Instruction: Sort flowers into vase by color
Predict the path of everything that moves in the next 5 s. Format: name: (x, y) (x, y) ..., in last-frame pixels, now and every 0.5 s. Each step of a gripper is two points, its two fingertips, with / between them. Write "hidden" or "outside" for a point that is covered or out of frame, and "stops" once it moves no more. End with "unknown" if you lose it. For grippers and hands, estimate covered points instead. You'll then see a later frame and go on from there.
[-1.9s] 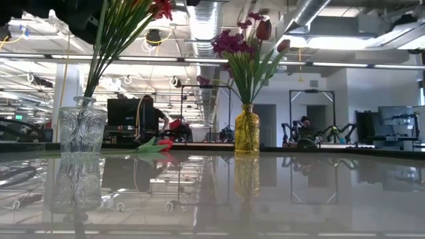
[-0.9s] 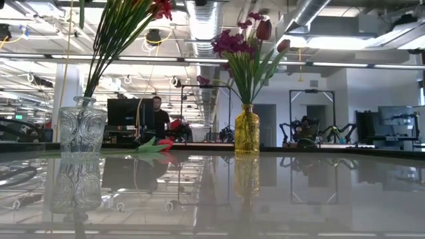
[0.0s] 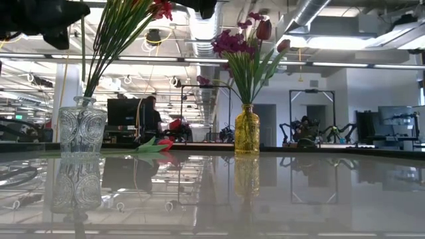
red flower bunch with grassy leaves: (116, 41) (116, 41) (113, 40) (108, 39) (108, 38) (104, 37) (101, 37) stops
red tulip with long stem: (82, 13) (88, 23) (101, 37) (97, 40) (86, 40) (80, 43) stops
robot's left gripper: (87, 7)/(87, 7) (94, 36)/(94, 36) (99, 62)/(99, 62) (96, 75)/(94, 73) (87, 66)/(81, 60) (82, 77)/(77, 70) (71, 76)/(65, 68) (52, 78)/(44, 71) (20, 28)/(3, 15) (79, 3)/outside outside
robot's right gripper: outside outside outside outside outside outside outside/(141, 1) outside/(144, 8) outside/(152, 23) (146, 4)/(153, 26) (148, 10)/(155, 31)

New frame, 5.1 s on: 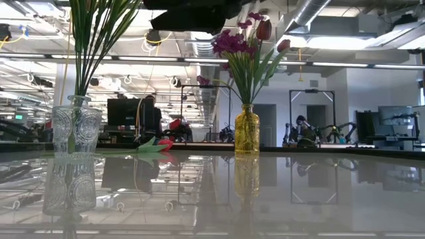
red tulip with long stem: (80, 43) (80, 43) (80, 43) (80, 43) (80, 43) (80, 43) (80, 43) (66, 43) stops
red tulip with green leaves: (136, 148) (136, 148) (136, 148) (136, 148) (140, 145) (149, 137) (154, 74) (83, 13) (83, 23) (76, 20) (64, 19)
robot's left gripper: outside (140, 32)/(144, 33) (134, 118)/(137, 116) (132, 147)/(135, 144) (132, 152)/(134, 151) (129, 156)/(129, 155) (152, 80)/(152, 80) (124, 19)/(124, 19) (111, 28)/(111, 28) (86, 31)/(86, 31) outside
robot's right gripper: (146, 7)/(154, 28) (151, 11)/(159, 35) (165, 29)/(169, 48) (177, 40)/(177, 57) (179, 43)/(180, 60) (182, 38)/(181, 58) (181, 36)/(181, 58) (170, 39)/(175, 59) (159, 25)/(167, 49) (159, 22)/(168, 48) (155, 14)/(165, 43)

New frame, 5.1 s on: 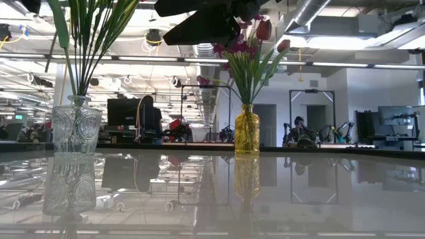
red flower bunch with grassy leaves: (98, 37) (98, 37) (98, 37) (98, 37) (93, 36) (81, 34) (80, 34) (80, 33) (82, 35) (93, 36) (98, 37)
red tulip with green leaves: (61, 19) (68, 21) (75, 24) (77, 27) (81, 32) (84, 37) (81, 37) (80, 37) (83, 37) stops
robot's left gripper: outside outside (100, 7)/(100, 7) (101, 9)/(101, 9) (97, 12)/(97, 12) (95, 18)/(95, 18) (90, 3)/(90, 3) (93, 3)/(93, 3) (95, 4)/(95, 4) (97, 10)/(97, 10) (98, 16)/(98, 16)
robot's right gripper: (157, 13)/(166, 43) (158, 10)/(166, 41) (157, 16)/(166, 44) (156, 17)/(165, 44) (153, 14)/(163, 43) (150, 10)/(161, 40) (88, 34)/(112, 57) (24, 111)/(59, 114) (53, 124)/(54, 124) (68, 126)/(68, 126) (71, 123)/(71, 123)

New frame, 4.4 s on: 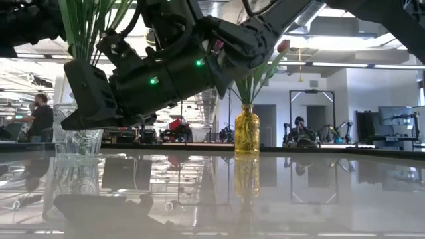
red flower bunch with grassy leaves: (92, 36) (97, 37) (102, 39) (109, 40) stops
red tulip with green leaves: (84, 37) (84, 38) (84, 40) (86, 45) (86, 45) (86, 44) (87, 48) (84, 54) (83, 55) (82, 55) (79, 54)
robot's left gripper: (96, 7)/(96, 7) (97, 15)/(97, 15) (95, 18)/(95, 18) (92, 35)/(92, 35) (96, 39)/(95, 38) (99, 43)/(89, 27) (93, 48)/(87, 33) (81, 65)/(76, 49) (49, 47)/(44, 34) (68, 41)/(72, 41) (68, 43)/(77, 50)
robot's right gripper: (68, 126)/(68, 126) (69, 124)/(69, 124) (75, 121)/(76, 121) (86, 122)/(86, 122) (85, 120)/(87, 120) (82, 120)/(86, 121) (80, 120)/(84, 121) (81, 123)/(85, 123) (110, 118)/(113, 118) (198, 112)/(199, 112) (248, 93)/(248, 94)

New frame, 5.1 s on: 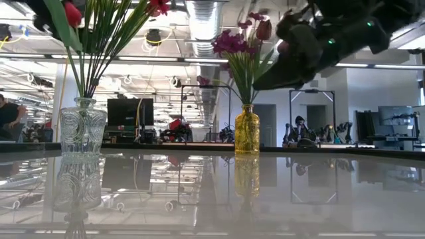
red tulip with green leaves: (78, 53) (75, 53) (72, 52) (70, 52) stops
robot's left gripper: (81, 49)/(90, 54) (105, 56)/(113, 55) (106, 81)/(114, 79) (103, 108)/(110, 107) (100, 103)/(106, 102) (102, 100)/(106, 98) stops
robot's right gripper: (252, 90)/(252, 91) (263, 82)/(263, 83) (277, 101)/(277, 102) (289, 108)/(289, 109) (301, 104)/(302, 105) (316, 113)/(317, 113) (324, 107)/(324, 108) (324, 99)/(324, 100) stops

